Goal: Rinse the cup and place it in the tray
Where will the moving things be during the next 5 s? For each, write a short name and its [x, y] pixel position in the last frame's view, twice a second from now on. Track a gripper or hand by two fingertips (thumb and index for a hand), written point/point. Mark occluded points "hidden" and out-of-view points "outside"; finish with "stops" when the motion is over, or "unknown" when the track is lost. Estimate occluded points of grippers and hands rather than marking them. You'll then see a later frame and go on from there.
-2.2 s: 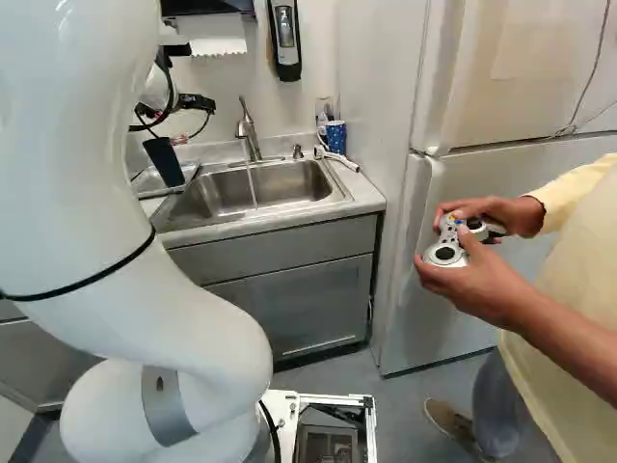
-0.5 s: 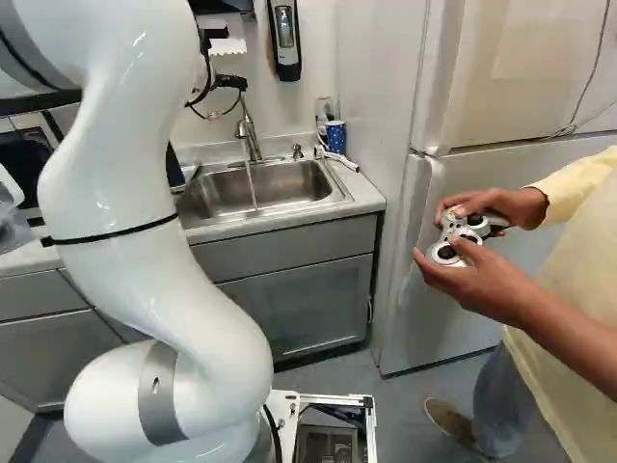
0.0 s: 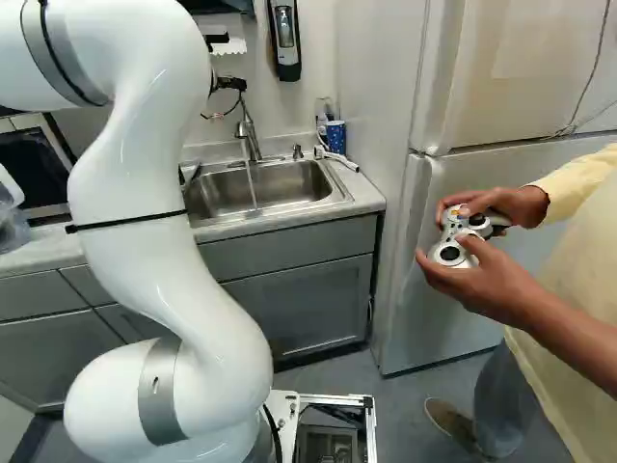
hand on the left: [457, 236]/[417, 250] [468, 231]/[420, 247] [479, 227]/[422, 245] [473, 228]/[421, 244] [470, 231]/[424, 244] [468, 228]/[426, 240] [467, 234]/[427, 240] [470, 234]/[426, 243] [482, 229]/[425, 240] [474, 228]/[424, 239] [478, 232]/[423, 244]
hand on the right: [462, 211]/[439, 223] [464, 210]/[440, 223] [467, 209]/[442, 223] [468, 208]/[443, 221] [462, 207]/[444, 221] [465, 206]/[446, 220] [471, 208]/[446, 221] [475, 210]/[445, 222] [475, 208]/[445, 221] [474, 207]/[445, 220] [468, 207]/[445, 221]

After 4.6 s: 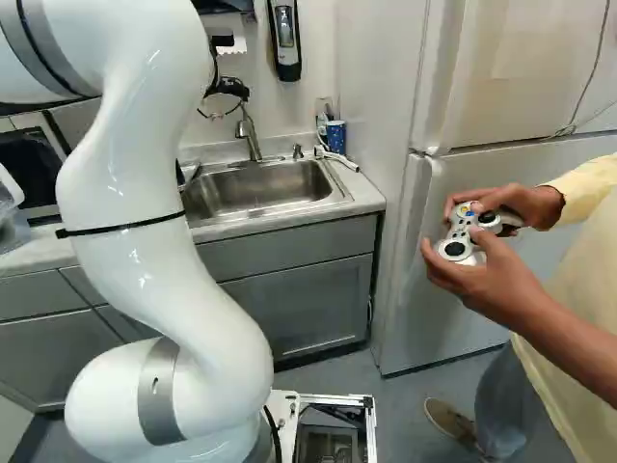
silver game controller: [474, 231] [473, 231] [472, 233] [471, 234] [468, 235] [467, 237] [466, 240] [466, 242] [468, 245] [475, 255] [490, 273]
robot gripper: [193, 97]/[248, 96] [193, 93]/[248, 92] [183, 92]/[239, 91] [172, 95]/[230, 94] [166, 102]/[225, 101] [166, 118]/[222, 116] [166, 133]/[220, 130] [171, 143]/[223, 141] [182, 147]/[234, 146] [195, 149]/[247, 151] [200, 149]/[252, 152]
hand on the left: [471, 229]/[424, 239] [479, 233]/[423, 246] [481, 234]/[422, 249] [479, 235]/[423, 251] [472, 235]/[421, 252] [471, 236]/[420, 255] [470, 237]/[419, 258] [470, 238]/[419, 261] [471, 241]/[421, 263] [472, 252]/[430, 273] [483, 272]/[447, 293]
hand on the right: [473, 207]/[445, 220] [466, 207]/[445, 221] [469, 206]/[445, 221] [472, 210]/[444, 223] [471, 212]/[443, 223] [470, 215]/[442, 225] [469, 218]/[441, 227] [468, 220]/[441, 229] [467, 219]/[444, 231] [469, 225]/[450, 239] [478, 242]/[461, 256]

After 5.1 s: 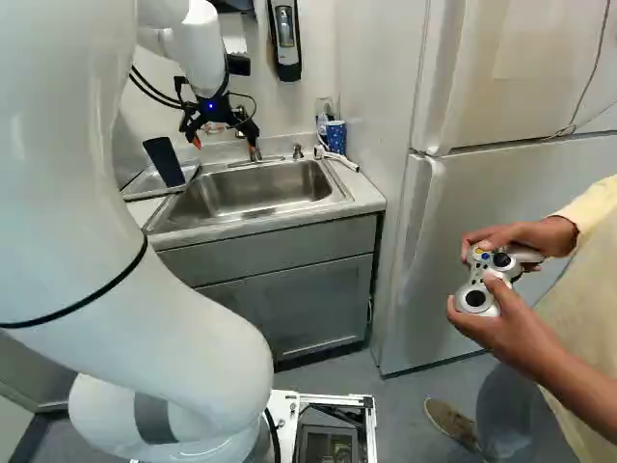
metal faucet handle: [244, 114] [244, 114] [247, 113] [249, 112] [251, 110] [254, 109] [257, 108] stops
silver game controller: [494, 277] [526, 320] [550, 345] [578, 305] [606, 264] [604, 239] [593, 228] [584, 225] [586, 236] [593, 258] [606, 268]
robot gripper: [200, 149]/[252, 152] [200, 149]/[252, 152] [200, 149]/[252, 152] [200, 149]/[252, 152] [200, 149]/[252, 152] [200, 149]/[252, 152] [200, 149]/[252, 152] [200, 149]/[252, 152] [201, 150]/[252, 153] [202, 151]/[253, 153] [212, 157]/[260, 159]
hand on the left: [486, 276]/[451, 297] [531, 322]/[479, 340] [562, 348]/[500, 365] [587, 308]/[533, 323] [612, 268]/[566, 280] [611, 239]/[567, 255] [598, 224]/[556, 245] [586, 220]/[549, 242] outside outside outside
hand on the right: [481, 246]/[464, 259] [508, 284]/[487, 294] [529, 308]/[508, 313] [563, 274]/[544, 283] [597, 239]/[580, 254] [600, 219]/[583, 232] [583, 210]/[571, 223] [570, 209]/[562, 221] [577, 220]/[568, 229] [591, 240]/[580, 243] [609, 250]/[606, 256]

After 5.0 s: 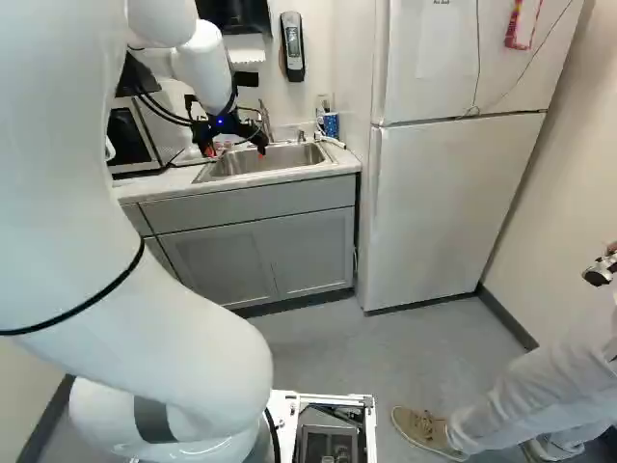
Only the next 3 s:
robot gripper: [212, 157]/[260, 159] [226, 168]/[272, 168] [241, 180]/[286, 177] [249, 194]/[298, 190] [253, 204]/[303, 201] [256, 214]/[305, 212] [258, 223]/[308, 223]

